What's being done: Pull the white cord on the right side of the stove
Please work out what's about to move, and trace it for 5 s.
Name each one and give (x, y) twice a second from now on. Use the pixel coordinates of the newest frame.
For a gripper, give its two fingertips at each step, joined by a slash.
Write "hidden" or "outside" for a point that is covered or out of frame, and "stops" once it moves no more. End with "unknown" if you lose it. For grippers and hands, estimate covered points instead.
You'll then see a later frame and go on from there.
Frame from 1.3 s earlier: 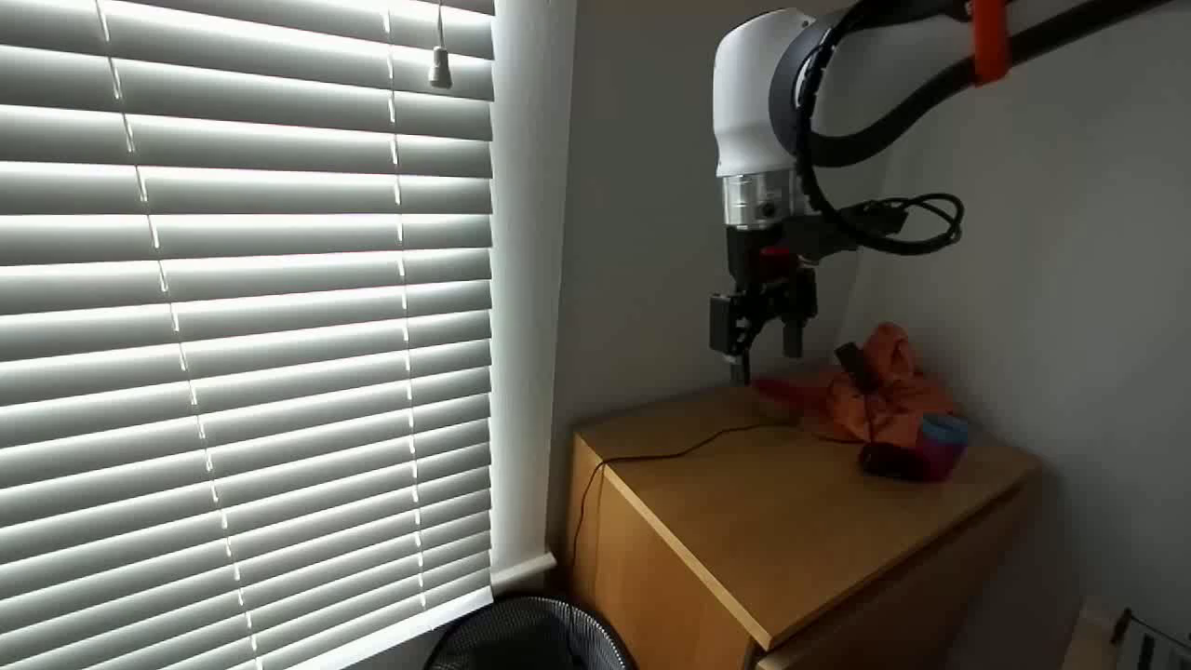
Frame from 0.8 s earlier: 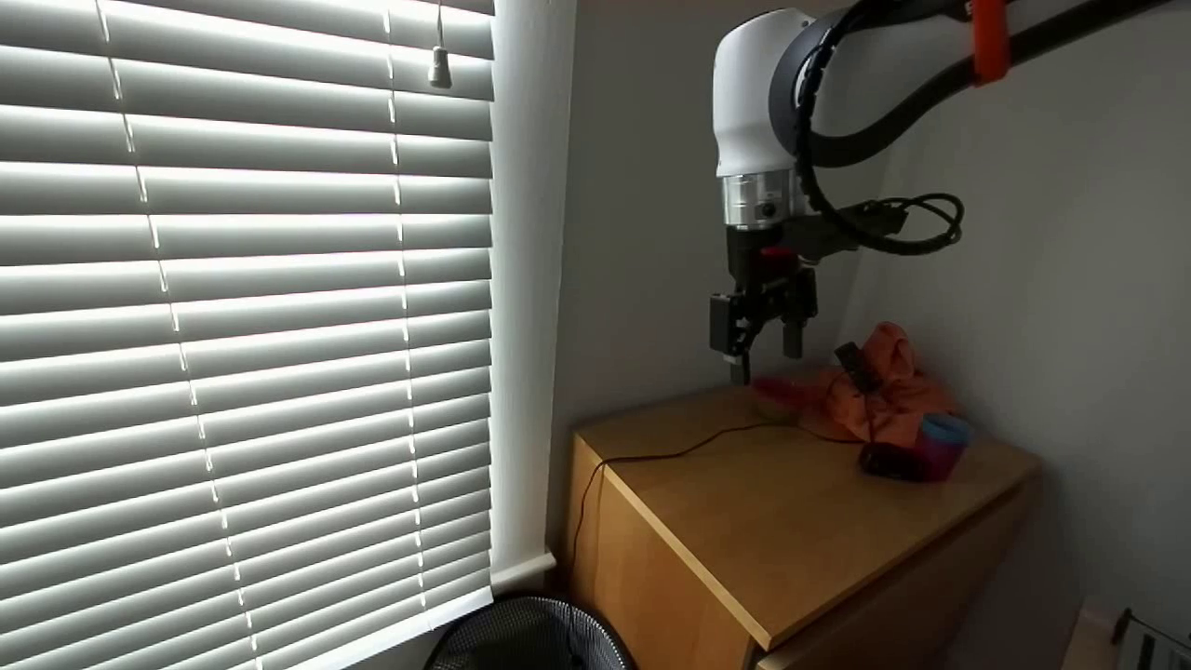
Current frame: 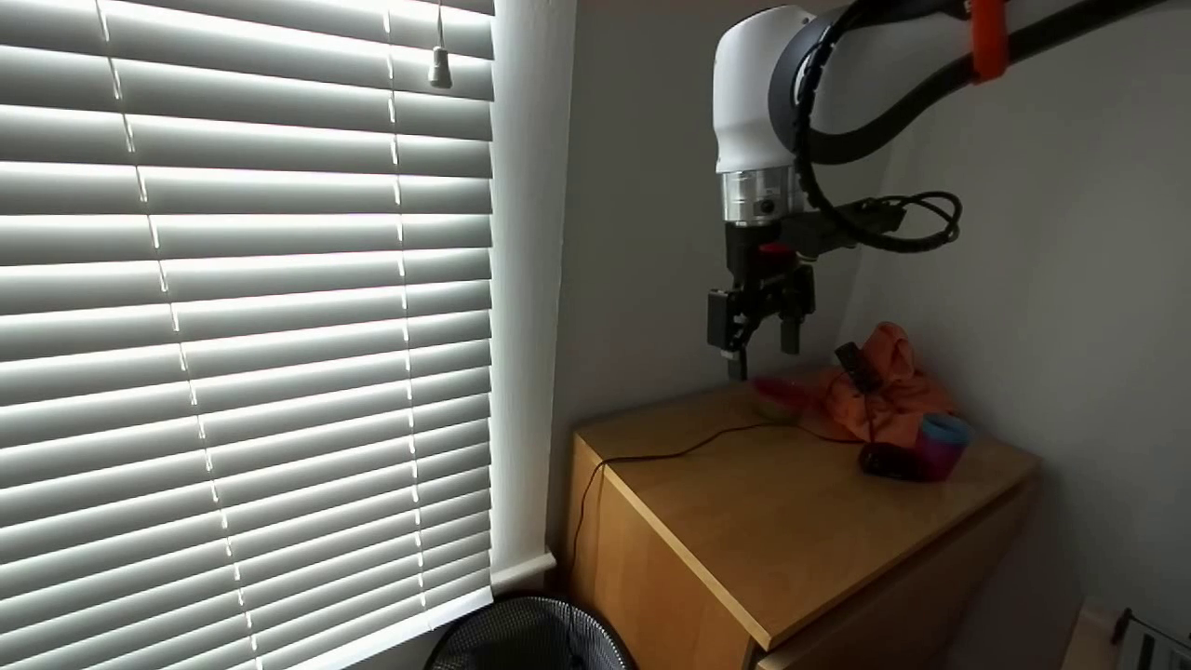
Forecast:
white blind cord with tassel: (439, 65) (439, 65) (439, 65) (439, 65) (439, 65) (439, 65) (439, 65) (428, 64) (408, 66) (400, 79) (413, 101)
gripper: (789, 353)/(742, 378) (693, 244)/(641, 251) (590, 123)/(528, 107) (553, 98)/(489, 75) (553, 96)/(489, 72) (538, 63)/(467, 33) (505, 65)/(431, 33) (454, 74)/(414, 58) (421, 67)/(405, 60) (400, 79)/(383, 71) (426, 107)/(409, 100)

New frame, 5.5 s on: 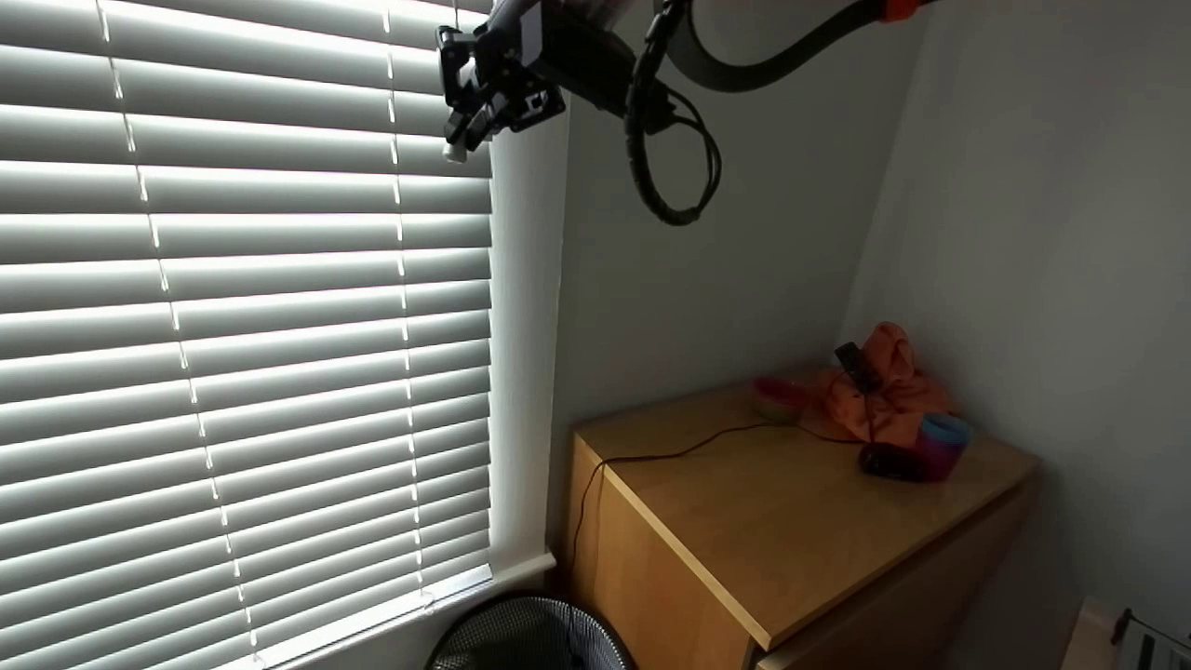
white blind cord with tassel: (458, 136) (454, 169) (452, 184) (448, 182) (443, 197) (436, 216) (449, 228) (458, 237) stops
gripper: (467, 143)/(452, 138) (463, 176)/(448, 171) (462, 192)/(447, 187) (459, 188)/(444, 182) (454, 206)/(439, 201) (445, 228)/(430, 224) (460, 238)/(447, 235) (464, 240)/(451, 237) (464, 235)/(450, 232) (466, 241)/(453, 238) (463, 254)/(450, 251)

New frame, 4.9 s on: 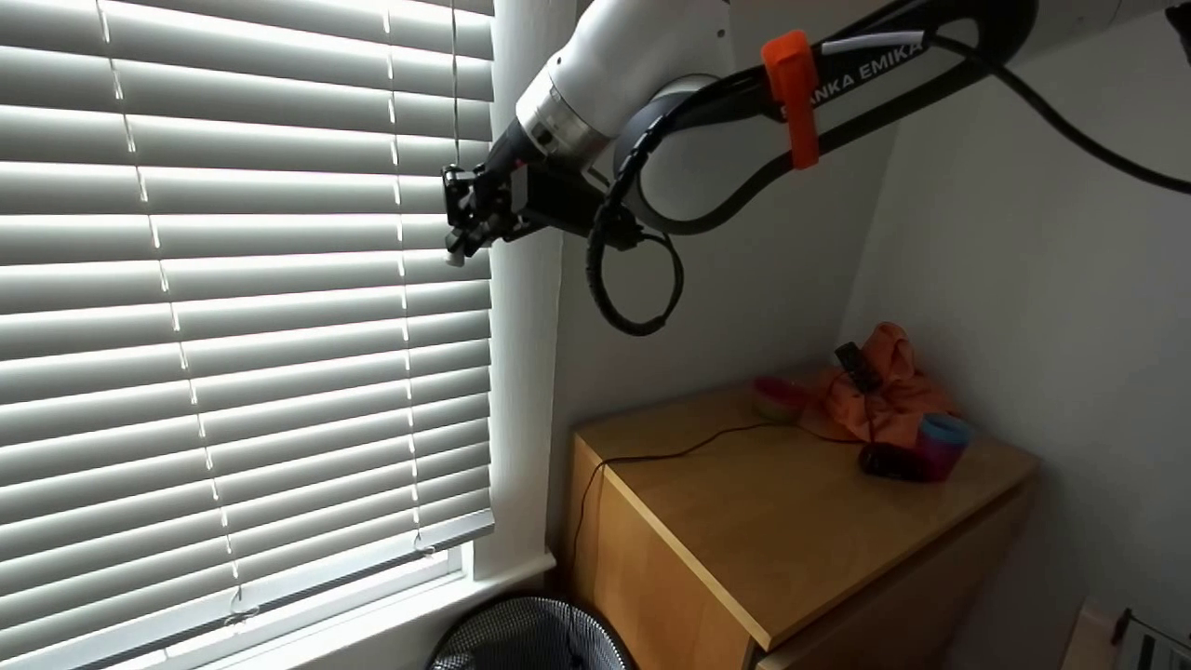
white blind cord with tassel: (456, 238) (456, 246) (457, 254) (459, 261) (462, 265) (463, 269) (459, 266) (454, 268) (451, 273) (456, 275) (463, 277)
gripper: (465, 251)/(452, 248) (465, 261)/(451, 258) (467, 268)/(453, 266) (468, 275)/(455, 273) (471, 280)/(457, 278) (472, 283)/(458, 280) (468, 275)/(455, 273) (462, 282)/(448, 279) (459, 286)/(446, 284) (464, 289)/(451, 287) (473, 290)/(459, 288)

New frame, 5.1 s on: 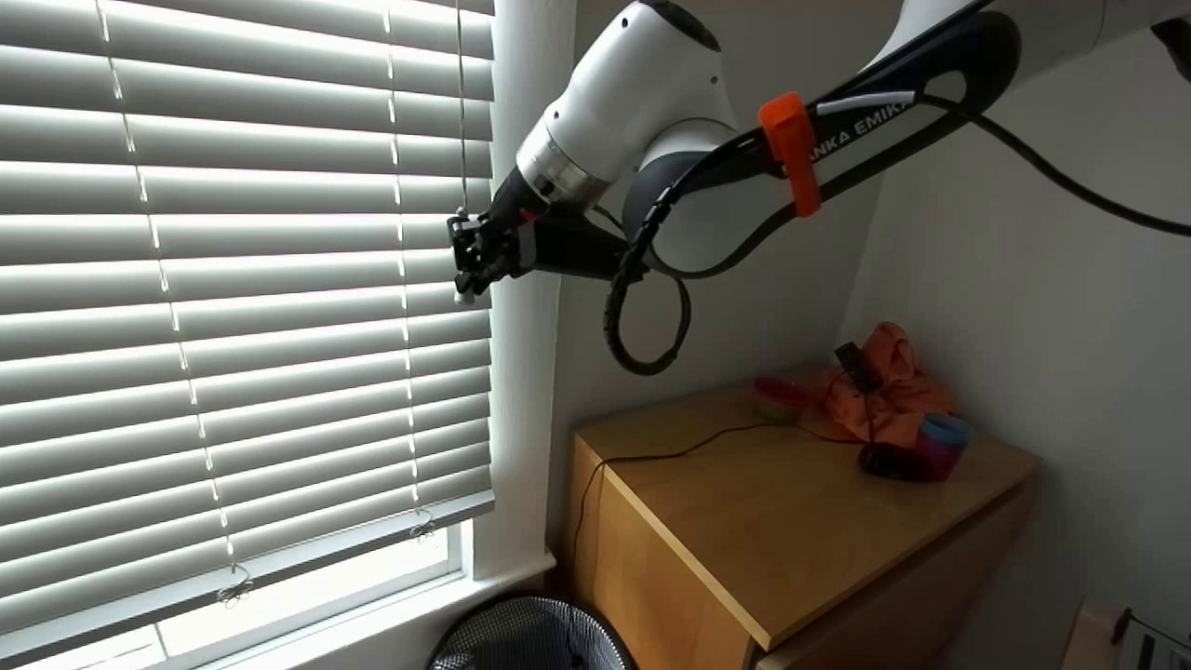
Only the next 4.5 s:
white blind cord with tassel: (465, 277) (474, 279) (474, 280) (474, 280) (474, 281) (469, 272) (464, 262) (452, 256) (439, 253) (440, 253)
gripper: (474, 290)/(461, 289) (482, 290)/(469, 289) (483, 291)/(470, 291) (482, 293)/(469, 292) (483, 294)/(470, 294) (475, 277)/(462, 276) (470, 276)/(457, 276) (500, 289)/(456, 292) (507, 307)/(436, 308) (542, 265)/(465, 265)

